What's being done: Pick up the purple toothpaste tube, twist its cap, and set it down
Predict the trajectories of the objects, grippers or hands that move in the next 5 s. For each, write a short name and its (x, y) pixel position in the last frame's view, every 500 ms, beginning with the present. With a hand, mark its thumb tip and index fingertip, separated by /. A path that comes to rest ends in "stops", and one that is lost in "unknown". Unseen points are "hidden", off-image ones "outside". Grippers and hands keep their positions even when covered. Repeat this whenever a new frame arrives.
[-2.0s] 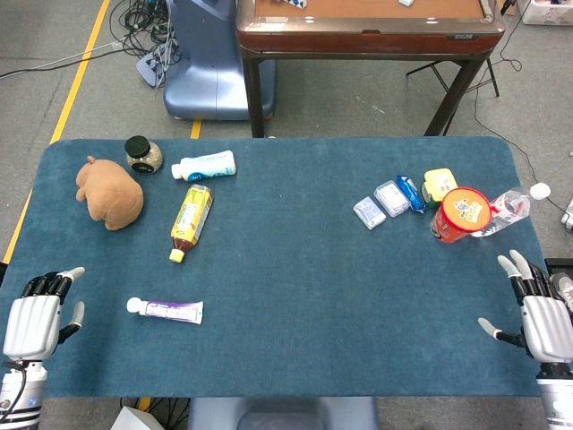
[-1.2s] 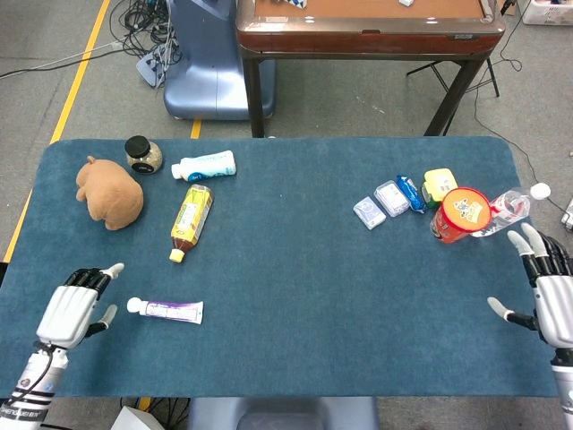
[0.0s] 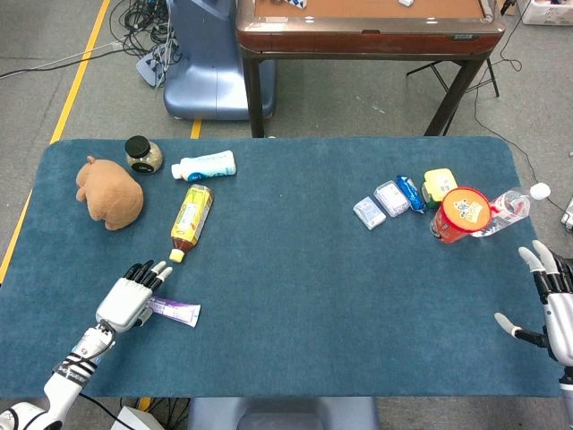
purple toothpaste tube: (165, 307) (158, 299) (158, 299) (158, 298) (156, 295) (153, 288) (153, 288) (153, 288) (153, 288) (151, 304) (153, 305)
left robot hand: (150, 310)/(171, 269) (141, 279)/(154, 242) (167, 314)/(175, 282) (185, 324)/(181, 299) (178, 330)/(171, 304) (150, 325)/(140, 299) (135, 295)/(120, 277) (148, 271)/(135, 254) (171, 266)/(159, 250) (184, 286)/(175, 267) (180, 310)/(178, 264)
right robot hand: (496, 314)/(520, 248) (494, 316)/(519, 251) (494, 318)/(517, 254) (497, 321)/(521, 256) (495, 322)/(520, 257) (493, 321)/(517, 257) (492, 321)/(516, 257) (496, 324)/(522, 259) stops

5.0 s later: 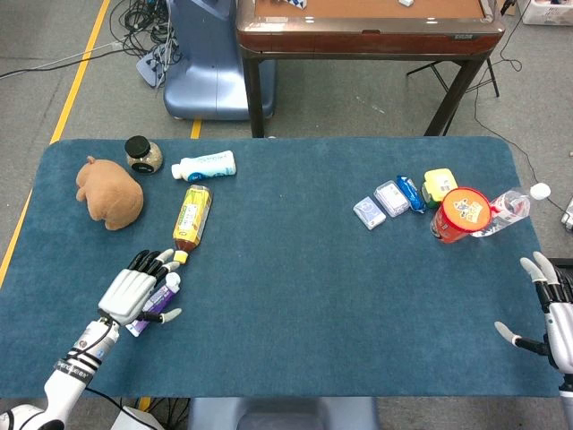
purple toothpaste tube: (153, 305) (155, 305) (156, 305) (147, 300) (141, 296) (141, 296) (141, 296) (141, 296) (141, 296) (147, 292) (166, 283)
left robot hand: (180, 310)/(178, 264) (167, 324)/(182, 270) (157, 321)/(173, 269) (143, 311)/(159, 261) (139, 306)/(152, 256) (146, 306)/(151, 269) (149, 305)/(151, 281) (146, 304)/(151, 283) (145, 303)/(149, 286) (150, 298)/(153, 283) (168, 290)/(170, 273)
right robot hand: (496, 323)/(522, 259) (500, 325)/(526, 261) (501, 327)/(528, 263) (502, 328)/(530, 264) (502, 327)/(529, 263) (502, 326)/(529, 262) (503, 327)/(531, 263) (504, 328)/(533, 263) (503, 328)/(531, 263) (489, 324)/(511, 258) (433, 313)/(433, 247)

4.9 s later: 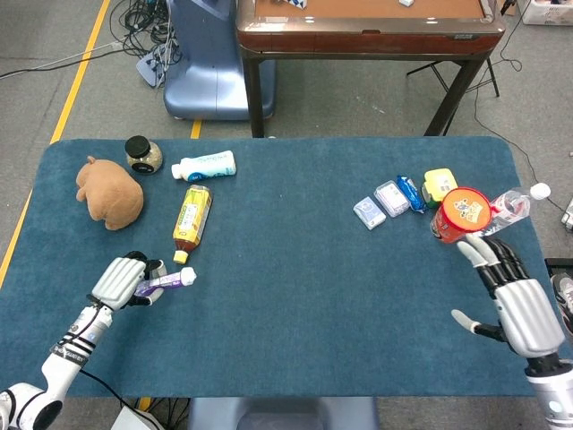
purple toothpaste tube: (159, 284) (194, 280) (216, 282) (226, 281) (224, 279) (223, 276) (221, 275) (233, 280) (235, 278) stops
left robot hand: (161, 290)/(163, 274) (196, 287)/(199, 271) (217, 288)/(221, 272) (227, 287)/(230, 271) (224, 286)/(227, 270) (219, 284)/(221, 268) (217, 284)/(218, 268) (228, 288)/(232, 271) (231, 287)/(231, 270) stops
right robot hand: (453, 311)/(458, 244) (355, 320)/(333, 262) (314, 324)/(285, 269) (287, 326)/(256, 274) (284, 320)/(254, 271) (286, 317)/(260, 268) (281, 323)/(254, 262) (254, 326)/(230, 254) (241, 324)/(219, 251) (231, 321)/(212, 247) (227, 319)/(210, 245)

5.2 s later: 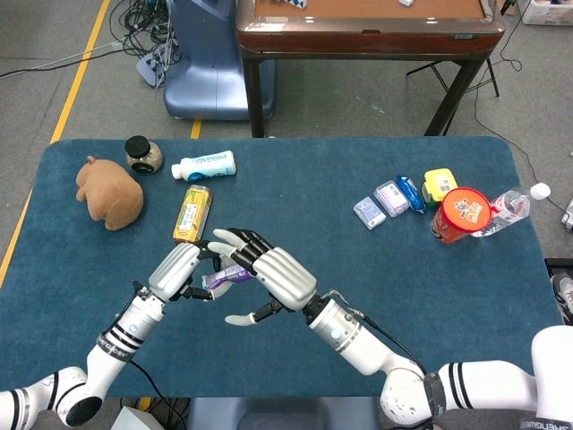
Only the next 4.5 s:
purple toothpaste tube: (235, 274) (235, 275) (235, 276) (235, 278) (234, 279) (226, 284) (212, 288) (201, 286) (197, 283) (197, 283)
left robot hand: (230, 283)/(229, 266) (231, 284)/(230, 267) (231, 284)/(229, 268) (231, 284)/(228, 269) (229, 285)/(228, 269) (221, 290)/(223, 275) (208, 293)/(215, 276) (194, 290)/(207, 263) (163, 277)/(176, 244) (106, 274)/(112, 240)
right robot hand: (226, 319)/(209, 245) (223, 319)/(207, 244) (221, 327)/(203, 249) (219, 332)/(200, 254) (224, 334)/(203, 256) (252, 325)/(233, 247) (287, 308)/(273, 231) (315, 293)/(307, 220) (361, 285)/(359, 216) (430, 288)/(433, 224)

